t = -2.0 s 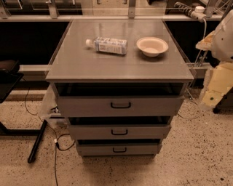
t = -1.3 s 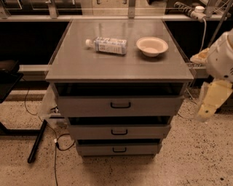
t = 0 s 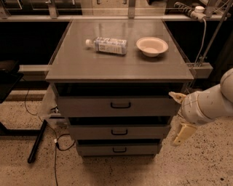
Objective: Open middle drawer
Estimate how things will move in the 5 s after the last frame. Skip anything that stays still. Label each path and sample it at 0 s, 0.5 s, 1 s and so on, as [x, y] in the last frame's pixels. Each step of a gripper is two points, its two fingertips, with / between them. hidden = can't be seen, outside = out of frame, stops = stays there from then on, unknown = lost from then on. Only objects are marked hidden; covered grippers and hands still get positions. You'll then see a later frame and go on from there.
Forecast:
robot gripper: [169, 93]/[174, 145] [166, 99]/[170, 147] [165, 106]/[169, 151] [161, 111]/[168, 155] [158, 116]/[165, 157] [158, 118]/[160, 156] [158, 117]/[157, 153] [157, 117]/[156, 153] [154, 117]/[153, 152] [152, 116]/[150, 149] [151, 117]/[149, 146]

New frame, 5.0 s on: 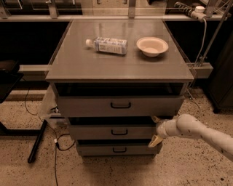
robot gripper: [151, 117]/[149, 146] [151, 117]/[149, 147] [150, 117]/[149, 147] [149, 118]/[148, 144] [146, 121]/[146, 137] [145, 124]/[145, 135] [146, 129]/[146, 138] [146, 128]/[146, 139] [148, 127]/[147, 143] [149, 126]/[148, 146] [150, 126]/[149, 145]

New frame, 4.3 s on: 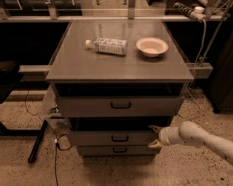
robot gripper: [149, 126]/[148, 146] [149, 126]/[149, 146] [150, 125]/[149, 145] [151, 127]/[150, 143] [153, 136]/[152, 145] [152, 136]/[152, 144] [152, 136]/[151, 144] [153, 131]/[152, 146] [156, 125]/[155, 155] [155, 126]/[154, 154] [155, 129]/[154, 149]

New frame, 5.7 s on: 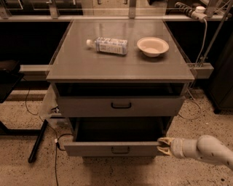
gray drawer with black handle: [120, 137] [120, 142] [120, 141] [120, 141] [120, 140] [120, 139] [120, 139] [120, 145] [120, 148] stops
robot gripper: [158, 139]/[157, 147] [159, 148]/[158, 157] [159, 148]/[158, 157] [161, 144]/[160, 162] [163, 139]/[161, 167] [164, 138]/[162, 168] [161, 140]/[159, 161] [163, 154]/[163, 167] [165, 160]/[164, 170] stops

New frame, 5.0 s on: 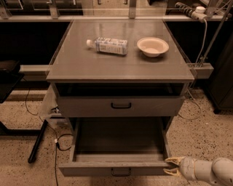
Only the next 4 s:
robot gripper: [165, 160]/[164, 170] [166, 156]/[165, 173] [171, 147]/[167, 183] [171, 150]/[166, 181] [167, 157]/[166, 170] [167, 158]/[166, 171] [167, 160]/[166, 172] [168, 158]/[167, 176] [172, 151]/[168, 185]

